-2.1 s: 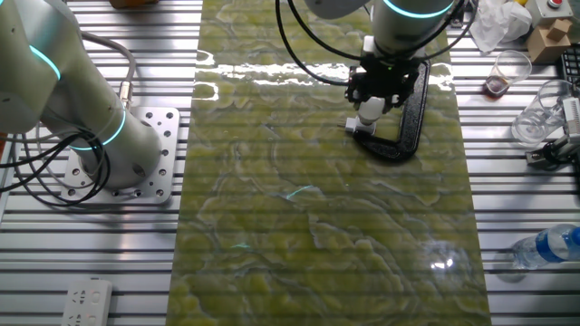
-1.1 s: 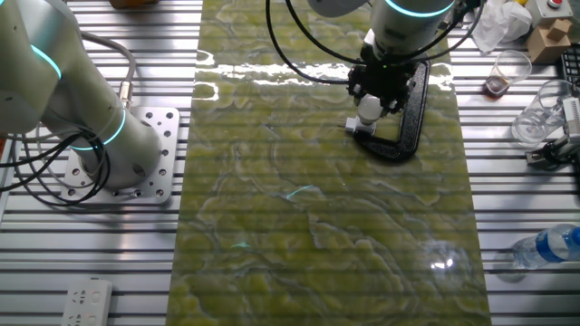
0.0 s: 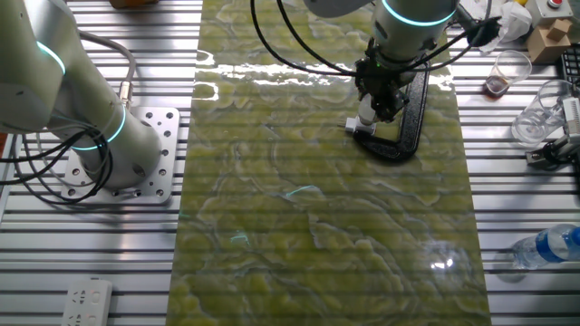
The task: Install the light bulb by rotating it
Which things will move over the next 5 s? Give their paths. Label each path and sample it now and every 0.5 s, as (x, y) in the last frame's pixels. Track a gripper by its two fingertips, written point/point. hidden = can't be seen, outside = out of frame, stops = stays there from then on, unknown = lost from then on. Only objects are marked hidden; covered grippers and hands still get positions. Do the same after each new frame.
gripper: (364, 100)/(376, 117) (366, 100)/(373, 118) (369, 99)/(370, 118) (370, 99)/(369, 119) (369, 96)/(370, 122) (365, 91)/(375, 125) (357, 95)/(382, 122) (351, 101)/(386, 117) (350, 105)/(388, 114) (355, 107)/(391, 115) (358, 108)/(387, 114)

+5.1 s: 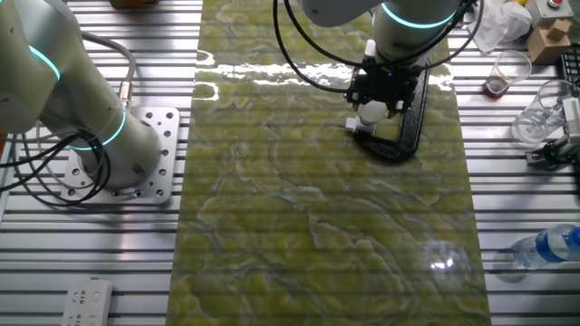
gripper: (359, 107)/(387, 114) (360, 106)/(388, 113) (362, 106)/(383, 113) (362, 105)/(382, 114) (364, 103)/(382, 116) (365, 103)/(381, 117) (365, 103)/(381, 117) (363, 101)/(384, 118) (362, 94)/(387, 122) (364, 96)/(383, 123) (359, 94)/(383, 121)

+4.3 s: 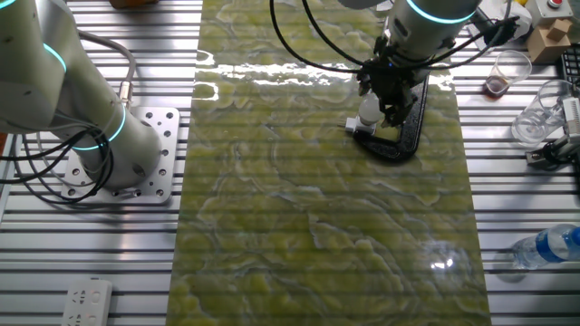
gripper: (363, 94)/(385, 124) (361, 96)/(380, 120) (357, 96)/(383, 122) (359, 99)/(385, 126) (362, 104)/(381, 124) (360, 104)/(381, 124) (361, 104)/(381, 123) (363, 106)/(377, 122) (364, 106)/(376, 122) (366, 105)/(373, 123) (369, 105)/(370, 124)

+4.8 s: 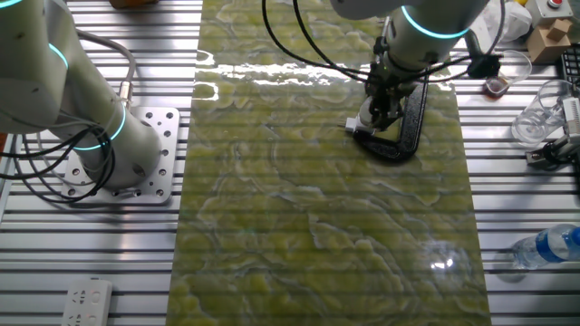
gripper: (368, 105)/(372, 124) (370, 105)/(368, 124) (370, 105)/(368, 124) (369, 105)/(369, 124) (369, 105)/(369, 124) (369, 105)/(369, 124) (369, 105)/(369, 124) (367, 97)/(374, 129) (362, 96)/(381, 127) (356, 100)/(387, 122) (353, 104)/(389, 117)

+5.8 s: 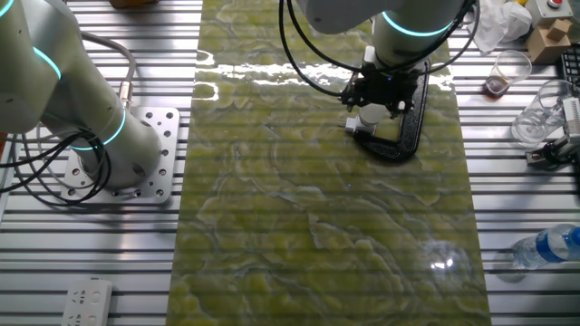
gripper: (352, 109)/(389, 115) (351, 109)/(389, 115) (353, 109)/(388, 115) (359, 111)/(382, 115) (360, 110)/(381, 115) (361, 108)/(381, 117) (362, 106)/(380, 119) stops

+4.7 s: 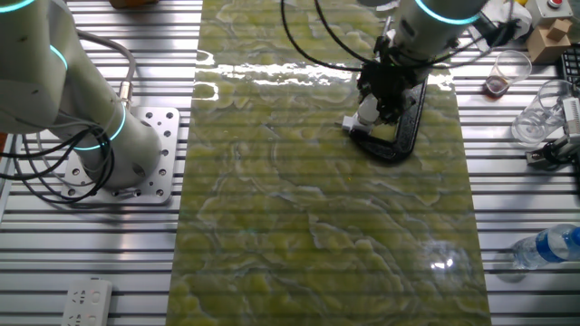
gripper: (362, 104)/(375, 120) (362, 105)/(376, 120) (363, 105)/(377, 121) (358, 98)/(383, 124) (357, 90)/(390, 123) stops

